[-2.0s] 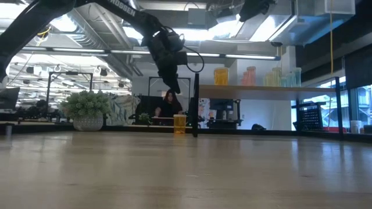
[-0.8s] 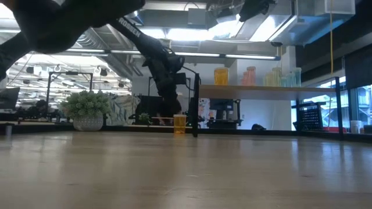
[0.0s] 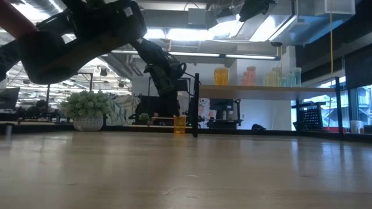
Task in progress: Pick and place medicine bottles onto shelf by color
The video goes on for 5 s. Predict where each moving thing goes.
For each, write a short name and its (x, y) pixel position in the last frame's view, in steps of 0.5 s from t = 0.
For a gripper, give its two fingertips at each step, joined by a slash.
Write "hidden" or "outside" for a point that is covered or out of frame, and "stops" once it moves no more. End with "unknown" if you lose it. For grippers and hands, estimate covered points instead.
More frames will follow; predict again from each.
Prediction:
orange medicine bottle: (180, 124) (180, 124) (180, 124) (180, 124) (179, 124) (173, 124) (170, 103) (171, 71) (183, 48) (203, 41) (213, 49)
robot's left gripper: (179, 118)/(179, 116) (180, 119)/(180, 119) (180, 119)/(181, 119) (180, 119)/(180, 119) (179, 119)/(180, 119) (173, 121)/(173, 120) (169, 102)/(169, 101) (170, 68)/(170, 66) (182, 40)/(182, 36) (202, 22)/(203, 17) (212, 46)/(213, 42)
robot's right gripper: (240, 16)/(240, 21) (240, 16)/(240, 21) (240, 16)/(240, 21) (240, 16)/(240, 21) (240, 16)/(240, 21) (240, 16)/(240, 21) (240, 16)/(240, 22) (240, 16)/(240, 21) (235, 13)/(237, 19) (233, 11)/(235, 17) (245, 18)/(243, 24)

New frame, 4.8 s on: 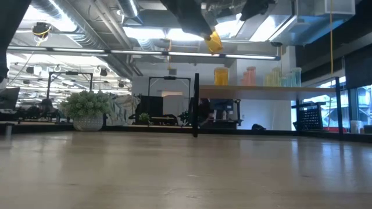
orange medicine bottle: (213, 42) (212, 60) (205, 64) stops
robot's left gripper: (210, 36)/(211, 32) (211, 57)/(212, 53) (203, 60)/(204, 58) (203, 60)/(204, 58) (203, 60)/(204, 58) (204, 59)/(205, 57) stops
robot's right gripper: (241, 15)/(241, 20) (239, 44)/(237, 48) (224, 69)/(223, 72) (220, 73)/(221, 74) (220, 74)/(222, 74) (221, 66)/(222, 66) (227, 44)/(228, 47) (226, 40)/(226, 44) stops

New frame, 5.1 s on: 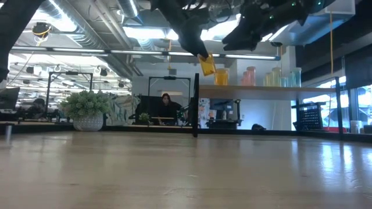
orange medicine bottle: (207, 64) (211, 61) (212, 59) stops
robot's left gripper: (206, 60)/(207, 57) (209, 56)/(210, 53) (211, 54)/(212, 51) (211, 54)/(212, 51) (212, 54)/(213, 51) (210, 54)/(212, 52) (211, 54)/(213, 52) stops
robot's right gripper: (223, 41)/(224, 48) (216, 59)/(217, 64) (211, 61)/(212, 65) (211, 62)/(212, 65) (210, 61)/(211, 64) stops

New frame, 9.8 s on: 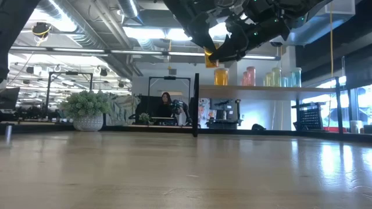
robot's left gripper: (213, 51)/(215, 51) (212, 48)/(214, 48) (212, 47)/(214, 47) (212, 47)/(214, 46) (212, 47)/(214, 46) (213, 46)/(214, 46) (212, 47)/(214, 46) (212, 47)/(214, 46) (213, 46)/(215, 45) (213, 44)/(216, 43) (211, 40)/(214, 39)

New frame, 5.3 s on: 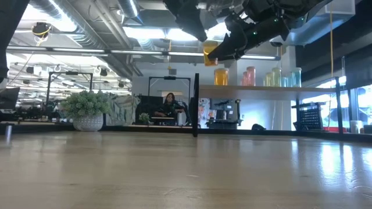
orange medicine bottle: (211, 53) (211, 53) (210, 52) (219, 31) (224, 34) (228, 43) (230, 54) (223, 70) stops
robot's left gripper: (206, 39)/(208, 38) (193, 42)/(195, 38) (188, 38)/(190, 34) (187, 39)/(190, 35) (187, 39)/(190, 35) (187, 39)/(190, 35) (186, 41)/(188, 37) (186, 41)/(188, 37) (186, 41)/(188, 37) (186, 41)/(187, 37) (188, 39)/(189, 31)
robot's right gripper: (208, 57)/(209, 60) (208, 57)/(209, 60) (207, 54)/(210, 60) (211, 35)/(212, 44) (230, 19)/(231, 31) (233, 27)/(239, 34) (222, 54)/(231, 58) (217, 75)/(226, 78) stops

